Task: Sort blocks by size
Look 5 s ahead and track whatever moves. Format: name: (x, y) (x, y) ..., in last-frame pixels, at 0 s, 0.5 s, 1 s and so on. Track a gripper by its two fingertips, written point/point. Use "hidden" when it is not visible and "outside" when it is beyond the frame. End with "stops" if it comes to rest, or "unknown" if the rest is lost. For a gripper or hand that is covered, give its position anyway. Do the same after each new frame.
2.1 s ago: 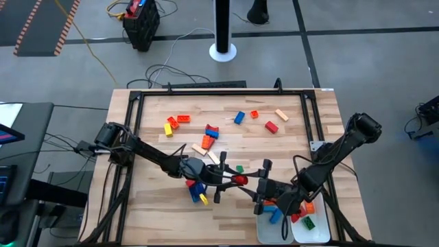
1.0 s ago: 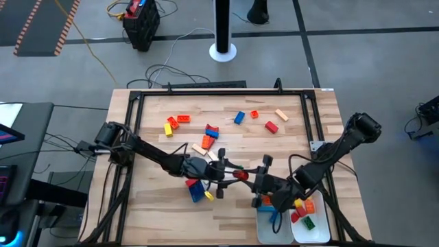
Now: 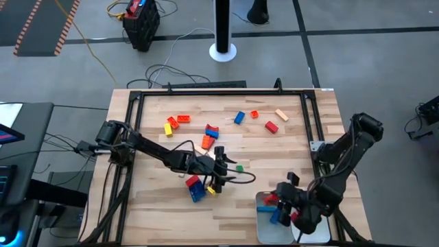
small green brick: (239, 169) (239, 169) (239, 169) (239, 168) (239, 168) (241, 166) (243, 173) (241, 180) (239, 184) (238, 185) hidden
robot's left gripper: (237, 164)/(236, 177) (235, 165)/(235, 178) (236, 163)/(238, 177) (239, 161)/(242, 174) (240, 165)/(241, 170) (241, 162)/(241, 168) (245, 175)/(244, 181) (242, 180)/(240, 185) (242, 184)/(238, 188) (241, 187)/(237, 191) (242, 187)/(236, 194)
robot's right gripper: (268, 200)/(270, 192) (266, 197)/(269, 189) (261, 191)/(265, 182) (257, 187)/(261, 178) (257, 186)/(260, 178) (256, 186)/(259, 178) (250, 189)/(251, 181) (242, 191)/(242, 180) (236, 190)/(236, 179) (233, 187)/(233, 178) (232, 183)/(232, 178)

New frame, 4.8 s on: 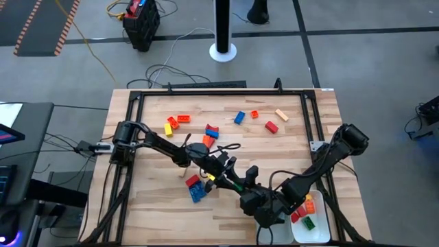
small green brick: (238, 186) (252, 178) (254, 180) hidden hidden hidden (262, 176) (266, 170) (267, 168) stops
robot's left gripper: (242, 186)/(238, 191) (242, 181)/(236, 190) (241, 166)/(239, 176) (222, 151)/(220, 164) (202, 143)/(201, 156) stops
robot's right gripper: (232, 184)/(232, 178) (243, 181)/(243, 179) (262, 180)/(264, 175) (252, 182)/(256, 173) (256, 187)/(261, 179) (257, 187)/(261, 178) (263, 182)/(266, 173) (263, 171)/(265, 162) (263, 171)/(265, 163) (267, 172)/(270, 165) (271, 166)/(271, 166)

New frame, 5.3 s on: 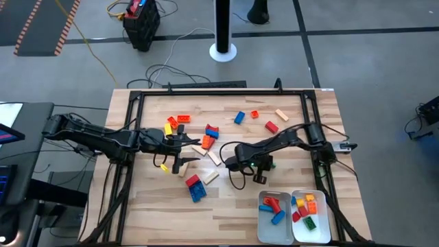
small green brick: (272, 165) hidden hidden hidden (309, 215) stops
robot's left gripper: (201, 146)/(200, 158) (201, 146)/(200, 159) (201, 146)/(200, 159) (201, 146)/(200, 159) (202, 148)/(201, 160) (204, 154)/(203, 165) (200, 160)/(201, 170) (192, 173)/(194, 183) (193, 172)/(197, 182) (190, 171)/(193, 181) (188, 164)/(192, 174)
robot's right gripper: (273, 164)/(273, 164) (280, 175)/(280, 175) (307, 201)/(307, 201) (308, 202)/(313, 196) (274, 163)/(278, 157) (254, 148)/(259, 142) (233, 163)/(237, 156) (232, 169)/(236, 162) stops

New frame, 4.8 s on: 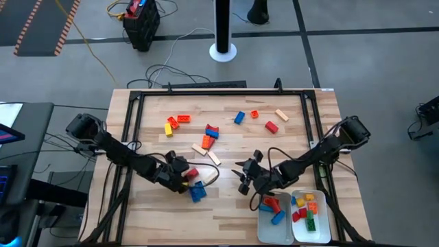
red rectangular block: (191, 174) (190, 173) (190, 174) (191, 168) (204, 174) (203, 180) (205, 184) (207, 186) (212, 188) (238, 192) (269, 199)
robot's left gripper: (187, 165)/(192, 174) (188, 165)/(193, 175) (189, 168)/(193, 176) (191, 165)/(193, 171) (207, 172)/(207, 178) (206, 182)/(205, 188) (208, 183)/(208, 189) (210, 184)/(209, 190) (211, 181)/(209, 189) (210, 174)/(209, 185) (208, 174)/(207, 184)
robot's right gripper: (232, 170)/(235, 163) (232, 171)/(235, 164) (232, 171)/(235, 164) (233, 172)/(236, 164) (224, 189)/(224, 179) (213, 190)/(210, 178) (209, 189)/(206, 178) (204, 190)/(201, 180) (204, 190)/(202, 184) (236, 193)/(234, 185) (269, 200)/(271, 192)

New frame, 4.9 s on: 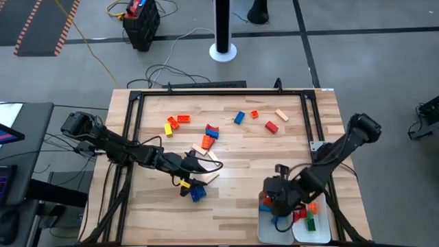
plain wooden plank: (199, 149) (199, 149) (199, 149) (199, 149) (199, 149) (199, 149) (198, 148) (199, 151) (205, 167) (209, 175) (211, 177)
robot's left gripper: (208, 173)/(207, 184) (208, 174)/(206, 185) (205, 165)/(206, 176) (193, 153)/(195, 162) (194, 142)/(195, 151) (197, 146)/(197, 154) (197, 149)/(197, 154) (204, 152)/(204, 156) (209, 169)/(208, 172) (210, 175)/(209, 179) (211, 177)/(209, 181)
robot's right gripper: (267, 197)/(268, 188) (269, 204)/(271, 195) (263, 189)/(265, 179) (252, 171)/(254, 162) (236, 173)/(237, 163) (235, 174)/(236, 164) (235, 175)/(237, 165) (234, 176)/(235, 166) (219, 184)/(217, 175) (213, 182)/(211, 174) (210, 181)/(208, 173)

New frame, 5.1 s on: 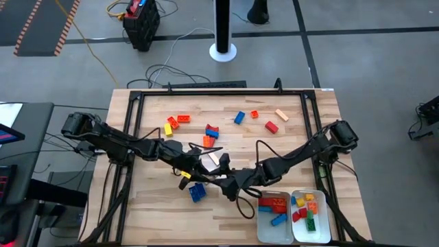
plain wooden plank: (211, 177) (237, 187) (264, 196) (269, 206) (270, 215) (270, 222) stops
plain wooden plank: (176, 167) (176, 167) (176, 167) hidden hidden hidden hidden hidden hidden hidden (205, 176)
robot's left gripper: (211, 177)/(210, 181) (213, 168)/(211, 177) (209, 168)/(207, 178) (209, 168)/(207, 179) (202, 158)/(203, 168) (178, 161)/(182, 170) (174, 161)/(177, 172) (169, 161)/(167, 171) (168, 166)/(167, 172) (187, 169)/(186, 173) (212, 173)/(211, 178)
robot's right gripper: (210, 181)/(208, 174) (213, 181)/(212, 178) (267, 199)/(266, 195) (276, 200)/(278, 192) (261, 175)/(263, 168) (251, 172)/(253, 164) (249, 164)/(252, 156) (249, 167)/(252, 159) (248, 168)/(251, 160) (248, 173)/(250, 165) (226, 181)/(228, 172)

